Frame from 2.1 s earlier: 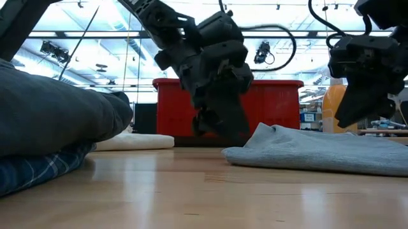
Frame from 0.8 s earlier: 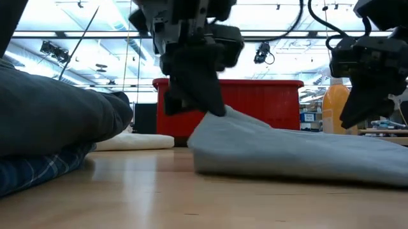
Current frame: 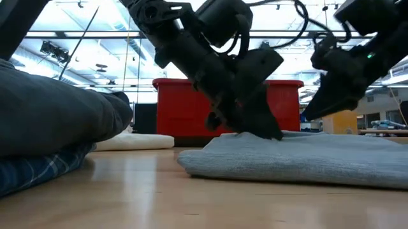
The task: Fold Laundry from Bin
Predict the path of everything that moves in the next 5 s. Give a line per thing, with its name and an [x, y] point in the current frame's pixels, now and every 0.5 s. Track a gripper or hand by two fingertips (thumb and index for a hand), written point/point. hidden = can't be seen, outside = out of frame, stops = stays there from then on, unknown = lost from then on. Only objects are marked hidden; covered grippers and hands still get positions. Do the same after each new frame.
robot's left gripper: [273, 137]/[283, 132] [273, 145]/[283, 140] [280, 91]/[288, 78] [269, 69]/[278, 51] [261, 35]/[270, 16] [250, 46]/[255, 28] [247, 55]/[249, 42] [250, 55]/[256, 38] [253, 38]/[260, 5] [241, 26]/outside [278, 83]/[300, 59]
robot's right gripper: [304, 116]/[307, 120] [301, 152]/[305, 152] [288, 89]/[292, 94] [325, 82]/[328, 92] [338, 88]/[339, 100] [348, 118]/[365, 137] [344, 117]/[367, 139] [328, 83]/[355, 110] [287, 55]/[307, 83] [307, 41]/[325, 76] [348, 56]/[366, 79]

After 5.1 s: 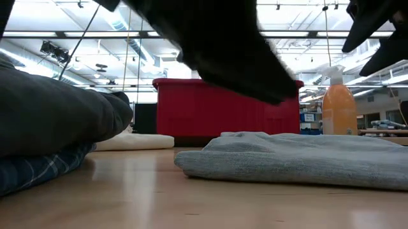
light gray garment: [300, 161] [298, 161] [293, 156] [275, 135] [268, 109] [264, 105] [271, 99] [268, 95] [268, 95] [257, 88] [248, 85]
robot's left gripper: [280, 97]/[296, 88] [283, 140]/[278, 143] [256, 174]/[235, 186] [228, 137]/[228, 137] [237, 66]/[237, 65] [235, 64]/[236, 63] [247, 57]/[247, 55] [252, 44]/[253, 42] [255, 42]/[255, 40] [259, 37]/[260, 35] [261, 9]/[262, 7]
robot's right gripper: [346, 54]/[364, 77] [350, 77]/[370, 97] [346, 78]/[367, 100] [368, 19]/[393, 61] [324, 44]/[356, 92] outside/[315, 41] outside/[290, 26] [298, 49]/[312, 85] [321, 121]/[332, 149] [250, 114]/[266, 144] [239, 141]/[255, 152]

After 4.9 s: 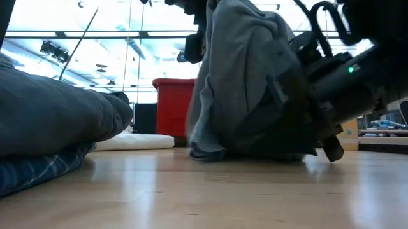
light gray garment: [249, 83] [247, 96] [246, 110] [245, 121] [237, 124] [225, 125] [221, 120] [202, 75] [140, 39] [69, 9] [21, 8]
robot's left gripper: [261, 16]/[262, 14] [261, 7]/[262, 4] [251, 3]/outside [183, 82]/[185, 59] [167, 138]/[174, 122] [172, 158]/[183, 140] [186, 134]/[186, 132] [191, 61]/[191, 60] [171, 20]/[171, 19] outside outside
robot's right gripper: [237, 134]/[253, 149] [233, 138]/[248, 145] [246, 151]/[260, 158] [254, 152]/[268, 160] [249, 149]/[263, 157] [242, 153]/[257, 162] [237, 148]/[251, 158] [224, 66]/[235, 84] [192, 6]/[199, 32] outside outside

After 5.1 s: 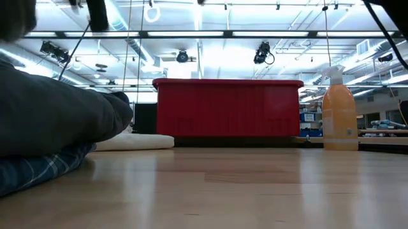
light gray garment: [13, 10] [47, 34] [56, 39] [56, 39] [58, 50] [61, 66] stops
robot's left gripper: outside outside outside outside outside [100, 63]/[107, 34] [178, 26]/outside [197, 31]/[211, 6] [192, 47]/[203, 35] [197, 43]/[207, 33] [192, 46]/[202, 38]
robot's right gripper: outside [121, 74]/[131, 89] [156, 33]/[161, 50] [170, 6]/[176, 29] outside outside outside outside [231, 10]/[240, 16] [237, 26]/[245, 30] [243, 34]/[251, 39]

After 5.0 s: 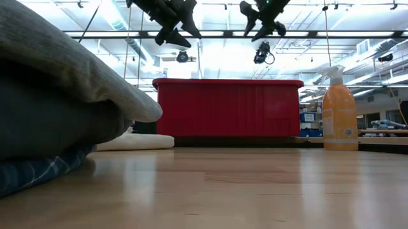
light gray garment: [61, 65] [61, 65] [61, 65] [61, 65] [61, 65] [61, 65] [61, 65] [61, 65] [61, 65] [61, 76] [61, 78]
human hand: outside outside outside outside outside outside outside outside [193, 31]/[158, 35] [190, 12]/[156, 16] outside
robot's left gripper: [191, 46]/[202, 38] [192, 45]/[202, 37] [200, 54]/[209, 46] [201, 49]/[210, 38] [191, 44]/[200, 32] [191, 46]/[199, 35] [209, 63]/[216, 58] [204, 88]/[211, 86] [201, 96]/[207, 95] [196, 112]/[202, 111] [199, 75]/[205, 75]
robot's right gripper: [243, 36]/[251, 40] [238, 40]/[245, 45] [234, 38]/[240, 45] [233, 43]/[240, 49] [226, 36]/[232, 43] [228, 35]/[234, 42] [238, 41]/[245, 47] [250, 34]/[257, 38] [246, 44]/[252, 47] [245, 51]/[252, 55] [259, 77]/[267, 77]

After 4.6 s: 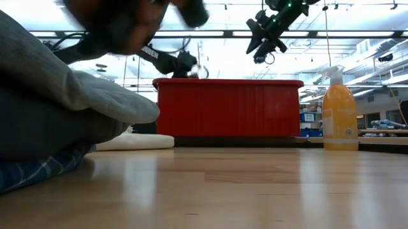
light gray garment: [61, 78] [61, 78] [61, 78] [61, 78] [60, 78] [59, 78] [59, 79] [59, 87] [60, 94] [61, 101] [61, 101]
red plastic bin: [228, 109] [228, 109] [224, 107] [219, 104] [220, 103] [222, 103] [223, 102] [222, 105] [220, 108] stops
human hand: [190, 10]/[156, 13] outside outside outside outside outside [231, 45]/[177, 64] [223, 47]/[180, 61] [214, 49]/[183, 58] [208, 51]/[185, 56] outside
robot's left gripper: [198, 104]/[204, 103] [198, 74]/[204, 73] [194, 75]/[200, 75] [201, 79]/[207, 79] [202, 86]/[207, 86] [203, 114]/[208, 115] [216, 106]/[224, 108] [209, 121]/[220, 125] [212, 126]/[214, 127] [215, 108]/[216, 108] [213, 76]/[214, 76]
robot's right gripper: [246, 53]/[253, 57] [262, 79]/[270, 78] [265, 104]/[270, 99] [243, 101]/[246, 99] [228, 93]/[231, 93] [237, 71]/[243, 74] [234, 71]/[240, 75] [235, 69]/[241, 73] [240, 64]/[246, 68] [246, 61]/[252, 65] [250, 57]/[255, 64]

